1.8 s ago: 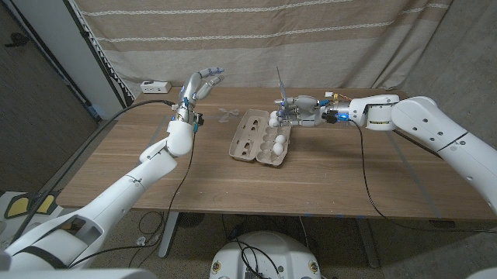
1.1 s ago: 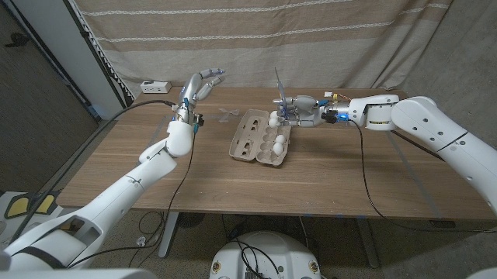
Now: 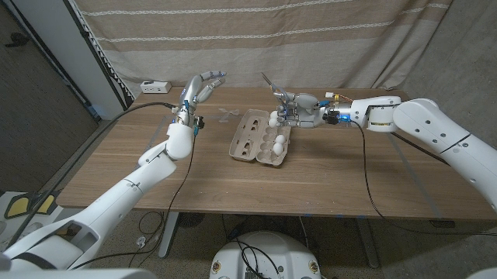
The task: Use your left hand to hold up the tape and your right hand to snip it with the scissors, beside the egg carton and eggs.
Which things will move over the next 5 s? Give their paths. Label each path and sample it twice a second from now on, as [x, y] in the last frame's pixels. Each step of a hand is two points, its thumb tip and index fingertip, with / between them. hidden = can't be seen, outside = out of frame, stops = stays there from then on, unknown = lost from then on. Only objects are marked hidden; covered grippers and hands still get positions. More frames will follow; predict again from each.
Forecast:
left robot hand: [224, 80]/[226, 74] [225, 80]/[226, 74] [225, 80]/[226, 74] [225, 81]/[227, 76] [223, 81]/[224, 75] [219, 81]/[221, 75] [218, 80]/[220, 74] [222, 78]/[223, 69] [221, 82]/[222, 72] [220, 86]/[221, 76] [217, 88]/[219, 78]
right robot hand: [276, 95]/[274, 101] [275, 89]/[274, 103] [276, 83]/[274, 101] [279, 79]/[272, 99] [280, 78]/[271, 98] [281, 77]/[270, 98] [282, 77]/[269, 99] [281, 79]/[269, 101] [282, 80]/[269, 101] stops

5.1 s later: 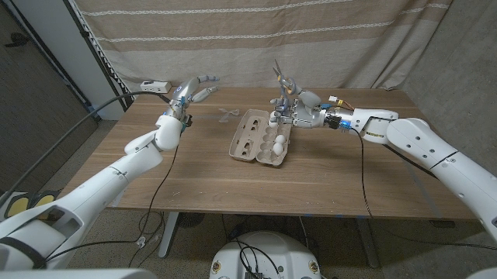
grey-handled scissors: [283, 88] [285, 88] [285, 87] [286, 85] [286, 85] [287, 84] [287, 84] [290, 84] stops
left robot hand: [217, 88]/[219, 78] [216, 94]/[216, 83] [214, 96]/[215, 84] [214, 99]/[216, 86] [215, 101]/[216, 88] [216, 103]/[216, 90] [219, 104]/[220, 92] [223, 106]/[225, 93] [226, 109]/[230, 95] [228, 112]/[232, 98] [229, 113]/[233, 99]

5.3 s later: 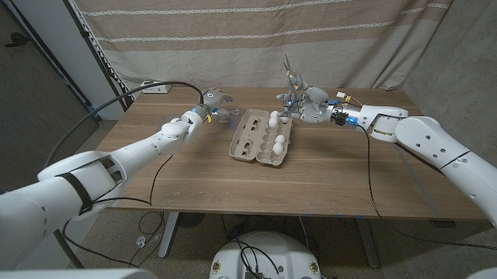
left robot hand: [229, 113]/[233, 100] [231, 115]/[235, 102] [232, 116]/[236, 104] [233, 117]/[237, 107] [235, 118]/[238, 110] [235, 118]/[239, 111] [235, 119]/[239, 112] [235, 119]/[237, 113] [233, 120]/[235, 114] stops

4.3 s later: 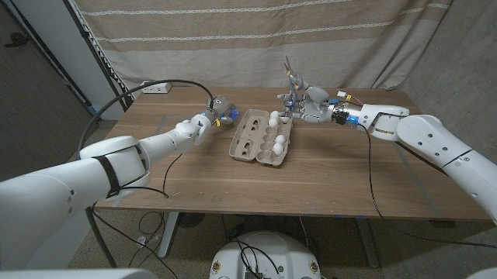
strip of clear tape: [228, 115] [228, 115] [228, 115] [227, 115] [227, 115] [227, 114] [227, 113] [229, 109] [232, 105] [236, 100] [241, 95]
left robot hand: [232, 120]/[235, 115] [231, 120]/[233, 115] [230, 120]/[232, 115] [229, 119]/[231, 115] [229, 116]/[231, 112] [228, 113]/[231, 109] [228, 110]/[231, 105] [230, 105]/[232, 102] [232, 100]/[233, 97] [235, 95]/[236, 92] [237, 91]/[238, 88]

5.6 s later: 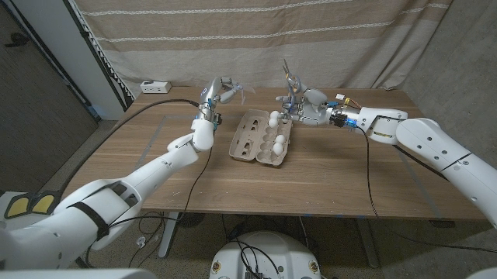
grey-handled scissors: [291, 86] [291, 89] [291, 92] [291, 94] [292, 95] [292, 96] [293, 97] stops
strip of clear tape: [245, 91] [246, 90] [247, 89] [250, 88] [251, 88] [252, 88] [252, 88] [255, 86] [259, 86] [262, 85] [264, 85]
left robot hand: [239, 88]/[240, 85] [242, 85]/[242, 83] [244, 84]/[245, 81] [246, 83]/[248, 81] [247, 82]/[250, 81] [248, 83]/[251, 81] [248, 82]/[251, 80] [251, 81]/[252, 79] [255, 82]/[256, 79] [257, 82]/[259, 79] [260, 81]/[262, 78]
right robot hand: [293, 81]/[276, 99] [293, 84]/[276, 101] [293, 88]/[275, 104] [293, 89]/[275, 106] [294, 91]/[276, 107] [294, 92]/[276, 109] [295, 92]/[276, 109] [295, 93]/[276, 110] stops

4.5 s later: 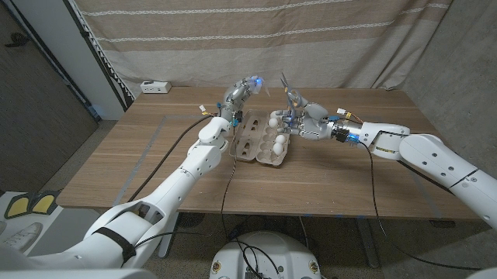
strip of clear tape: [262, 85] [264, 85] [267, 84] [269, 84] [270, 84] [272, 83] [275, 82] [277, 81] [280, 81] [283, 81] [285, 81]
left robot hand: [257, 82]/[259, 79] [260, 81]/[262, 78] [262, 80]/[264, 77] [264, 80]/[267, 77] [266, 80]/[268, 77] [268, 79]/[270, 76] [270, 78]/[273, 75] [273, 76]/[275, 73] [276, 76]/[277, 72] stops

